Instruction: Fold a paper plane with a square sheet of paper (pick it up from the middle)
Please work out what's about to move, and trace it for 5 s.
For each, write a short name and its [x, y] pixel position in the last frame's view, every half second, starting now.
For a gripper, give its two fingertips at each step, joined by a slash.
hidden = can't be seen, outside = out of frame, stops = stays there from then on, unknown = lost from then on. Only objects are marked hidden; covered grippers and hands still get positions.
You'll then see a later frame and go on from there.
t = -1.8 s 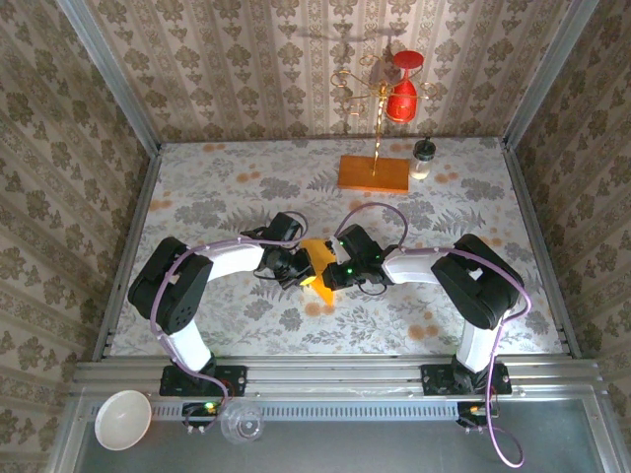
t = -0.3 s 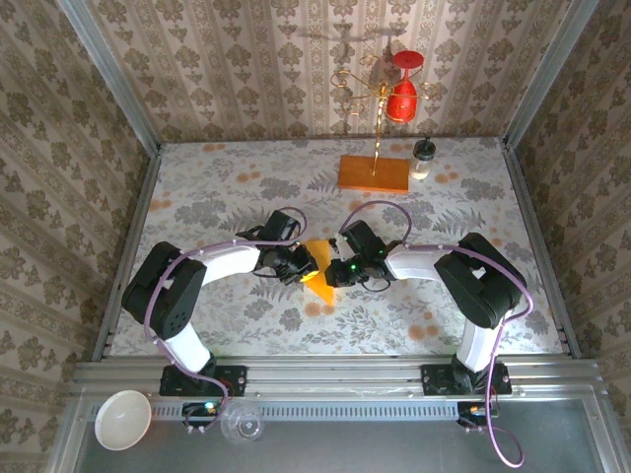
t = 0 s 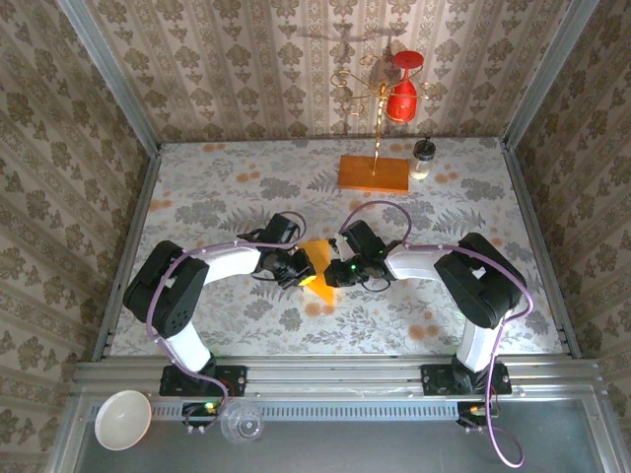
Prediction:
robot's right gripper: [327, 279]/[328, 279] [324, 280]/[329, 279] [323, 279]/[328, 278] [323, 278]/[329, 278] [330, 263]/[337, 263] [319, 287]/[321, 287] stops

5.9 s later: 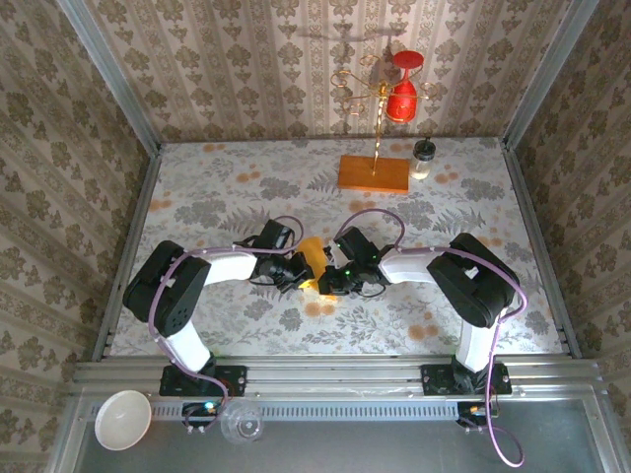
robot's left gripper: [312, 280]/[313, 279] [312, 279]/[313, 279] [313, 280]/[315, 279] [314, 279]/[315, 278] [314, 278]/[316, 277] [320, 279]/[321, 278] [307, 272]/[308, 271] [281, 260]/[284, 258] [289, 280]/[300, 270] [298, 278]/[307, 268] [301, 275]/[308, 267]
robot's right gripper: [320, 290]/[321, 290] [319, 287]/[319, 287] [339, 299]/[340, 299] [328, 280]/[329, 280] [326, 288]/[327, 288] [327, 287]/[328, 287] [329, 288]/[330, 288] [328, 286]/[330, 287] [323, 276]/[329, 277] stops

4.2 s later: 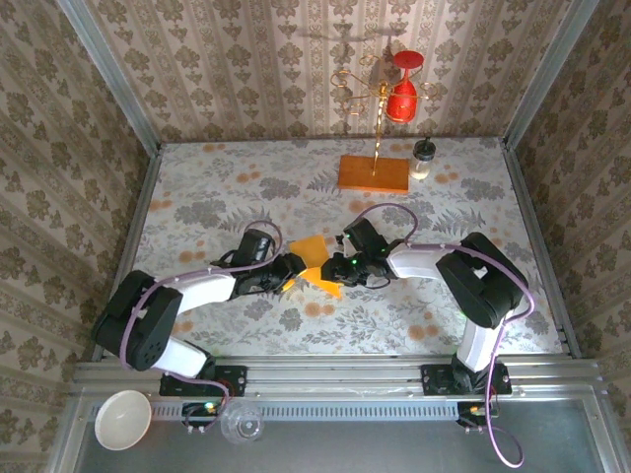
robot's left gripper: [294, 279]/[305, 269] [301, 274]/[308, 266] [301, 276]/[308, 267] [306, 269]/[311, 263] [308, 267]/[313, 262] [309, 265]/[310, 264] [310, 254]/[310, 254] [310, 257]/[311, 256] [310, 257]/[311, 256] [310, 257]/[311, 256] [297, 258]/[303, 251]
robot's right gripper: [323, 276]/[331, 278] [326, 276]/[332, 278] [327, 275]/[333, 277] [328, 276]/[333, 277] [328, 276]/[333, 277] [329, 274]/[338, 276] [333, 274]/[345, 270] [325, 276]/[337, 270] [324, 275]/[333, 270] [324, 274]/[332, 270] [321, 274]/[326, 271]

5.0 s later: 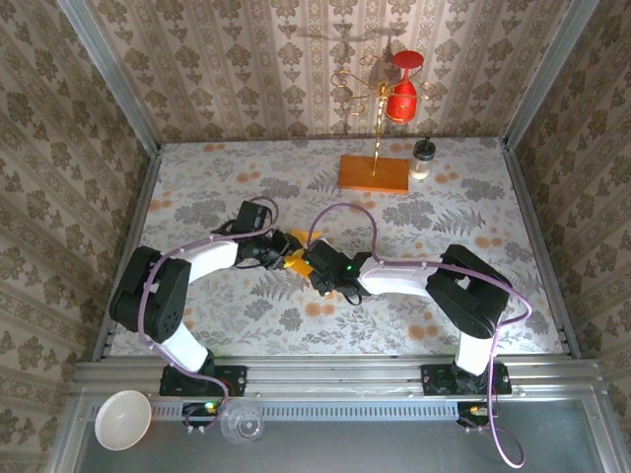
robot's left gripper: [297, 257]/[302, 250] [277, 258]/[284, 248] [288, 265]/[294, 255] [299, 265]/[310, 256] [301, 267]/[313, 258] [299, 269]/[312, 260] [299, 269]/[313, 261] [298, 270]/[313, 262] [299, 269]/[313, 261] [300, 261]/[313, 253] [311, 256]/[315, 253]
robot's right gripper: [321, 274]/[326, 271] [318, 280]/[322, 278] [317, 278]/[320, 277] [321, 279]/[323, 279] [321, 279]/[323, 279] [319, 279]/[325, 279] [323, 282]/[329, 282] stops

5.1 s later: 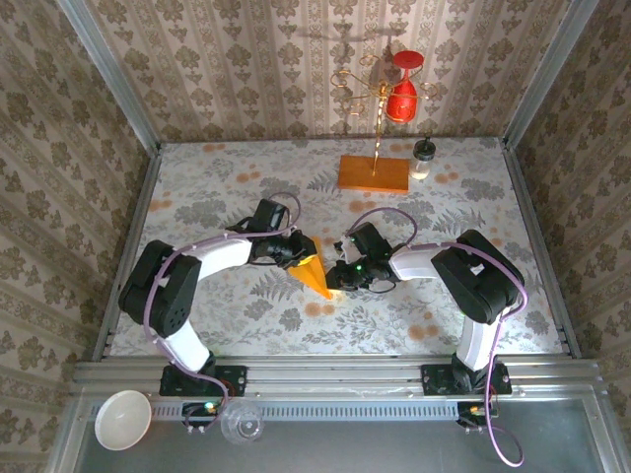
robot's right gripper: [326, 286]/[329, 286] [326, 286]/[329, 286] [328, 282]/[335, 283] [324, 276]/[328, 277] [320, 285]/[323, 286] [320, 288]/[323, 289] [319, 288]/[323, 288] [320, 292]/[324, 292] [319, 296]/[324, 296] stops

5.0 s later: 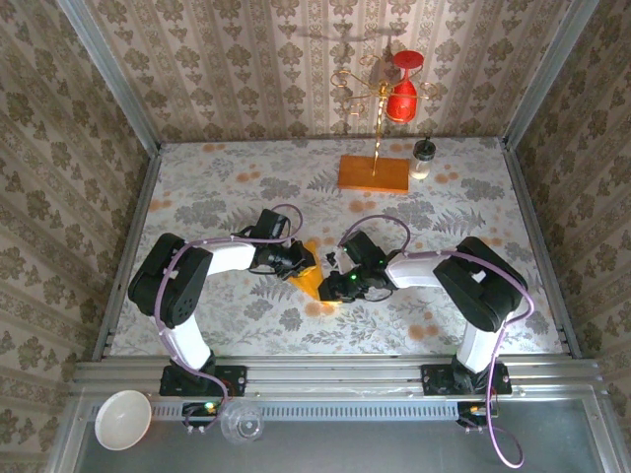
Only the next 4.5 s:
robot's right gripper: [319, 298]/[325, 298] [325, 289]/[333, 289] [322, 290]/[328, 290] [324, 292]/[330, 292] [330, 282]/[336, 282] [323, 284]/[327, 284] [318, 282]/[320, 282] [319, 285]/[322, 285] stops

